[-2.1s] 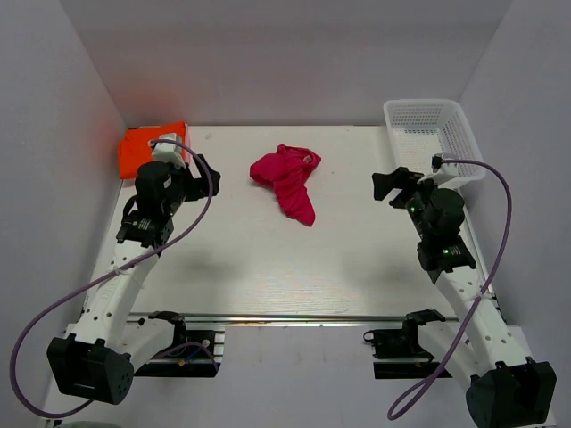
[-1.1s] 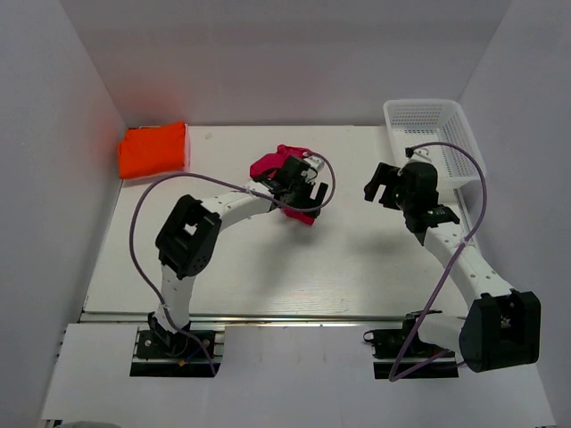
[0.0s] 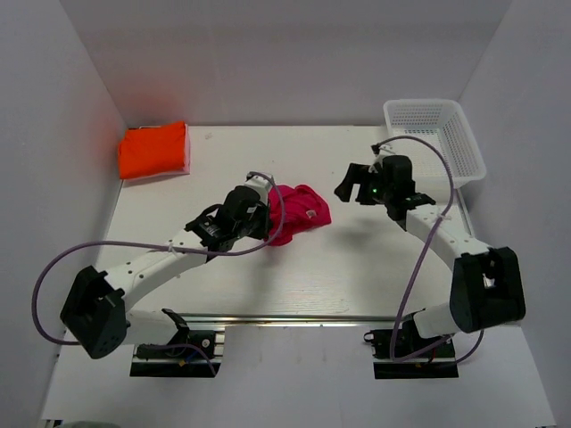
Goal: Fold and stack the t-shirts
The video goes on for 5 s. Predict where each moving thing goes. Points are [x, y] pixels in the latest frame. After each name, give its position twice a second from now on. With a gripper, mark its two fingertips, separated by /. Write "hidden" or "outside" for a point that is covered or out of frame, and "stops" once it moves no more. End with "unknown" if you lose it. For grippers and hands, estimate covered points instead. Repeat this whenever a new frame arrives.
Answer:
crimson t-shirt: [293, 212] [287, 213] [282, 213] [297, 190] [303, 168] [312, 196] [306, 227] [295, 226] stops
robot's left gripper: [272, 224]/[272, 224] [257, 229]/[257, 229] [249, 226]/[249, 226] [211, 165]/[211, 165] [140, 157]/[140, 157] [127, 155]/[127, 155] [200, 191]/[209, 190] [186, 190]/[212, 183] [198, 249]/[226, 240] [214, 280]/[235, 273] [215, 282]/[225, 278]
robot's right gripper: [335, 191]/[358, 192] [309, 216]/[325, 216] [321, 209]/[321, 209] [367, 130]/[367, 130] [473, 89]/[473, 89] [494, 93]/[494, 93] [368, 173]/[369, 173] [350, 161]/[378, 163] [361, 196]/[388, 204] [362, 192]/[388, 202] [364, 199]/[390, 209]

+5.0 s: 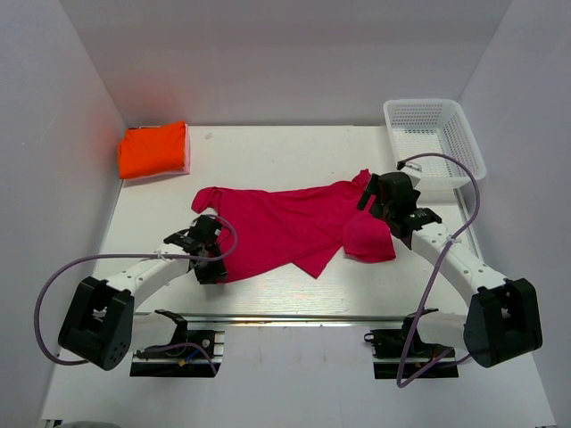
crimson t-shirt: [295, 226] [295, 226] [295, 226] [300, 222] [309, 206] [314, 180] [337, 195] [334, 245] [306, 247] [294, 242] [292, 232]
robot's left gripper: [216, 281]/[224, 278] [222, 275]/[222, 275] [222, 272]/[222, 272] [224, 254]/[224, 254] [206, 171]/[206, 171] [160, 125]/[160, 125] [100, 138]/[100, 138] [136, 137]/[136, 137] [205, 174]/[205, 174] [201, 176]/[201, 176] [201, 166]/[201, 166]
robot's right gripper: [364, 200]/[390, 210] [382, 225]/[407, 237] [383, 248]/[397, 255] [386, 240]/[386, 240] [414, 152]/[414, 152] [487, 84]/[487, 84] outside [541, 91]/[541, 91] [381, 142]/[381, 142] [355, 137]/[355, 137] [354, 136]/[354, 136]

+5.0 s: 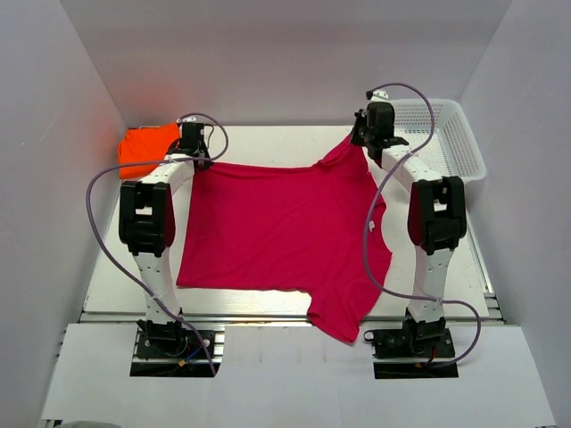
crimson t-shirt: [292, 231] [292, 241] [292, 251] [293, 253] [293, 253] [294, 248] [295, 232] [293, 218] stops
robot's left gripper: [202, 165]/[202, 165] [194, 177]/[194, 177] [193, 211]/[193, 211] [176, 234]/[200, 222] [186, 204]/[212, 193] [205, 206]/[228, 197] [198, 192]/[220, 182] [189, 173]/[213, 165] [176, 234]/[201, 220] [180, 266]/[199, 251] [189, 265]/[189, 265]
robot's right gripper: [353, 133]/[353, 133] [369, 164]/[369, 164] [366, 229]/[366, 229] [354, 253]/[371, 261] [347, 208]/[370, 216] [343, 210]/[366, 219] [344, 177]/[365, 187] [337, 156]/[359, 158] [335, 213]/[359, 212] [341, 240]/[363, 242] [346, 254]/[369, 257]

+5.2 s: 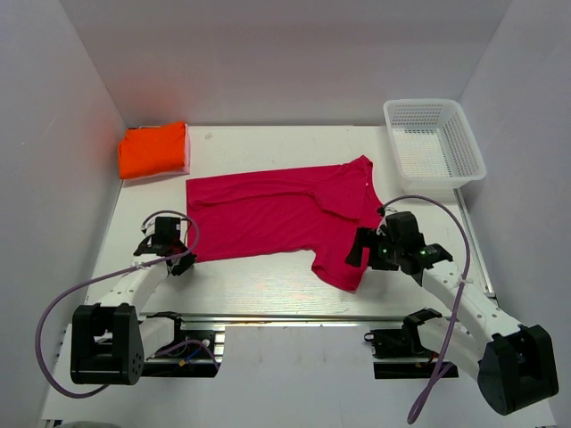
crimson t-shirt: [293, 218] [293, 218] [293, 218] [293, 218] [290, 215] [287, 210] [287, 202] [287, 199] [286, 196] stops
robot's left gripper: [187, 266]/[190, 263] [185, 260]/[192, 254] [190, 257]/[190, 257] [190, 256]/[190, 256] [194, 253]/[194, 253] [195, 229]/[195, 229] [190, 217]/[190, 217] [187, 207]/[187, 207] [189, 201]/[189, 201] [186, 198]/[189, 196] [180, 203]/[202, 189]
robot's right gripper: [346, 260]/[370, 262] [346, 269]/[371, 270] [341, 279]/[365, 278] [343, 281]/[359, 283] [347, 272]/[347, 272] [343, 226]/[343, 226] [356, 190]/[356, 190] [359, 170]/[359, 170] [354, 164]/[354, 164] [344, 157]/[352, 158] [333, 174]/[354, 177]

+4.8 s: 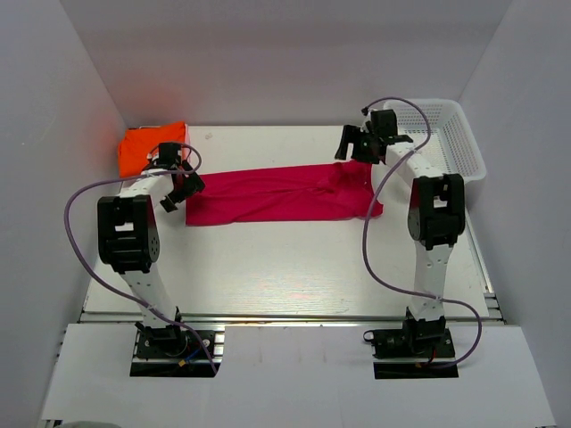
crimson t-shirt: [285, 193] [285, 193] [285, 193] [284, 193] [276, 192] [273, 194] [273, 200] [285, 208] [282, 226] stops
robot's left gripper: [176, 207]/[198, 192] [198, 193]/[219, 183] [207, 205]/[228, 195] [206, 206]/[226, 196] [198, 215]/[220, 205] [195, 223]/[218, 212] [208, 250]/[229, 238] [254, 289]/[270, 283] [265, 291]/[289, 294] [236, 261]/[265, 267] [240, 267]/[262, 273]
robot's right gripper: [336, 157]/[358, 160] [324, 180]/[343, 184] [317, 181]/[334, 185] [298, 156]/[312, 165] [302, 147]/[320, 157] [314, 168]/[336, 174] [313, 165]/[333, 171] [307, 145]/[323, 150] [314, 140]/[335, 142] [293, 171]/[316, 169] [298, 184]/[321, 185]

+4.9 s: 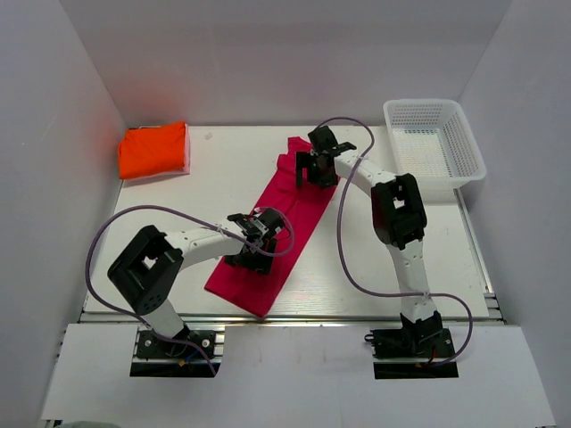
crimson t-shirt: [282, 226] [292, 216] [302, 214] [304, 214] [304, 214] [304, 214] [304, 214] [304, 214] [305, 216] [305, 220] [305, 205]
robot's left gripper: [236, 266]/[260, 272] [267, 268]/[289, 276] [288, 266]/[312, 277] [272, 259]/[299, 268] [245, 267]/[273, 272] [256, 277]/[281, 283] [264, 282]/[283, 288] [264, 285]/[280, 289] [267, 297]/[269, 297] [267, 302]/[267, 302] [279, 264]/[279, 264]
robot's right gripper: [298, 186]/[321, 187] [300, 167]/[323, 168] [314, 159]/[336, 157] [312, 153]/[335, 150] [326, 258]/[347, 259] [324, 288]/[343, 291] [324, 292]/[335, 295] [327, 295]/[332, 296] [331, 299]/[331, 299] [333, 300]/[333, 300] [327, 258]/[327, 258]

